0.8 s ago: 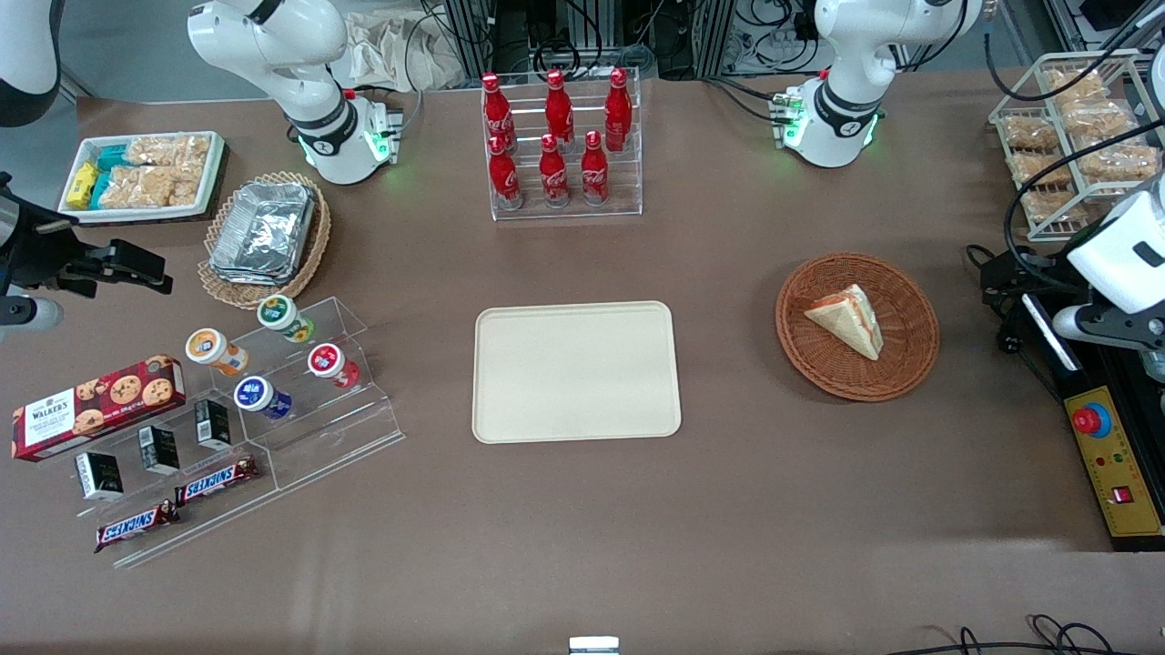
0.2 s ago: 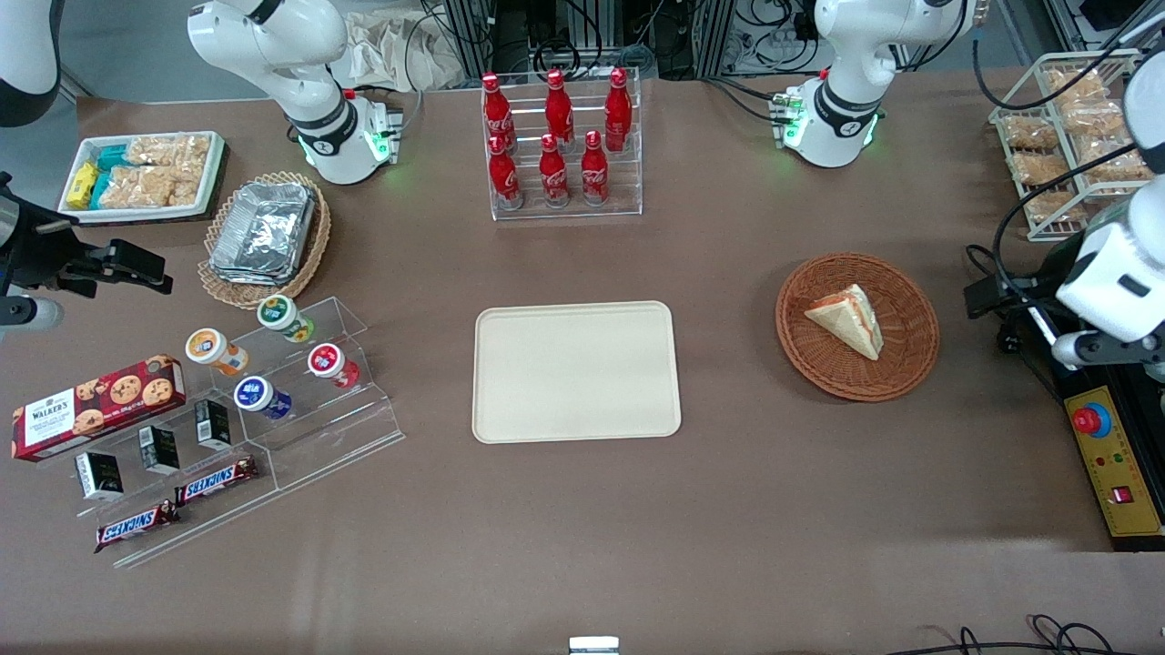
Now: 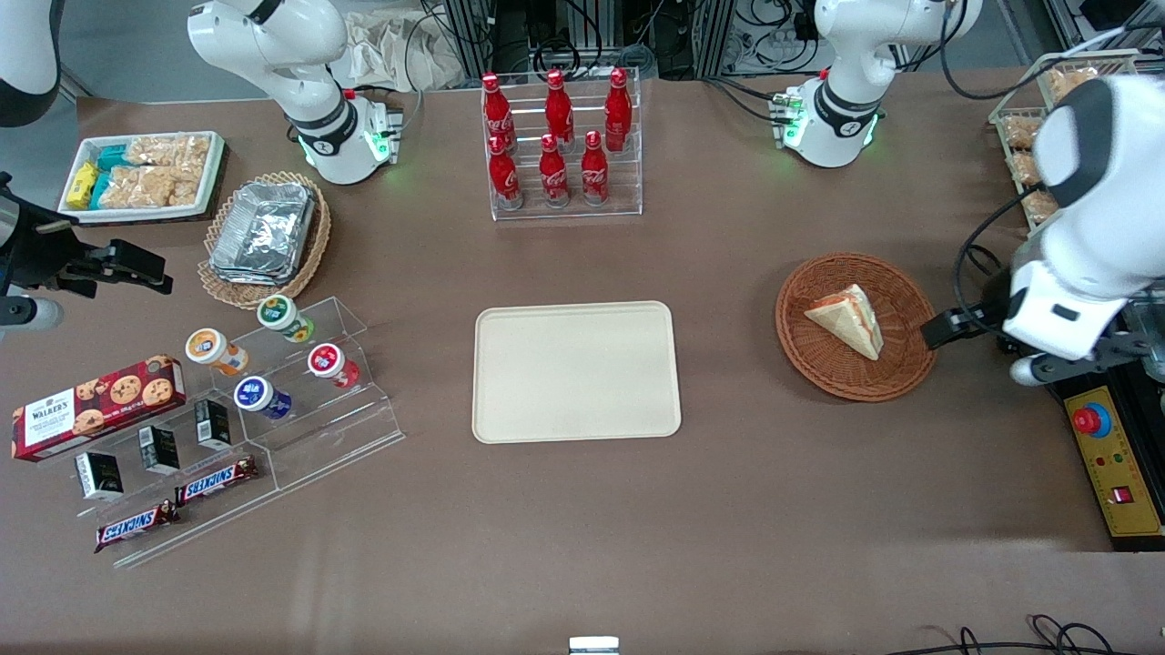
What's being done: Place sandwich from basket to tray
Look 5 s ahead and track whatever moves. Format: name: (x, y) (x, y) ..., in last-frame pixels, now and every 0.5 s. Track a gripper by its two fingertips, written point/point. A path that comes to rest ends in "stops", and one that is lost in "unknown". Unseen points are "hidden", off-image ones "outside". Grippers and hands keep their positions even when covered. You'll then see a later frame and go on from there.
triangular sandwich: (846, 318) (846, 318) (846, 318) (847, 319) (863, 327) (867, 318) (793, 308) hidden (644, 368) stops
gripper: (930, 346)/(993, 328) (849, 333)/(884, 301) (843, 321)/(874, 289) (843, 336)/(865, 310) (859, 348)/(869, 335) (880, 331)/(892, 322) (793, 312)/(809, 307) (683, 325)/(698, 322) (652, 358)/(665, 356) (643, 367)/(656, 366) (621, 367)/(659, 365)

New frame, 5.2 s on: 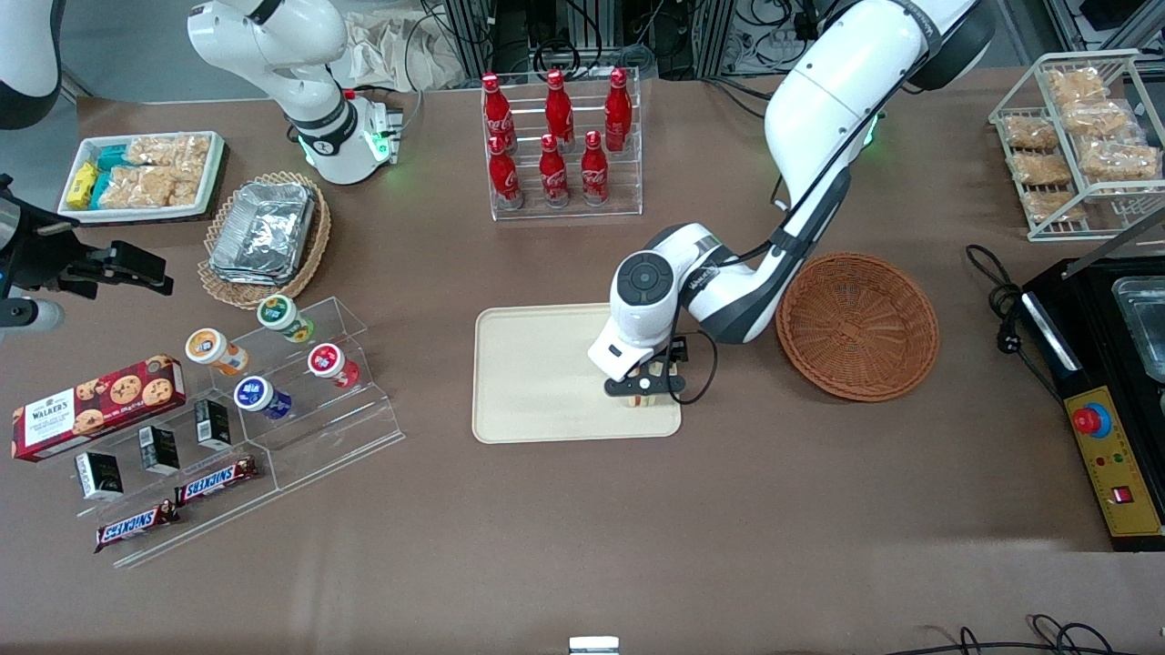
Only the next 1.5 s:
gripper: (616, 368)/(664, 365) (644, 376)/(698, 366) (819, 348)/(882, 323) (977, 249)/(1055, 248)

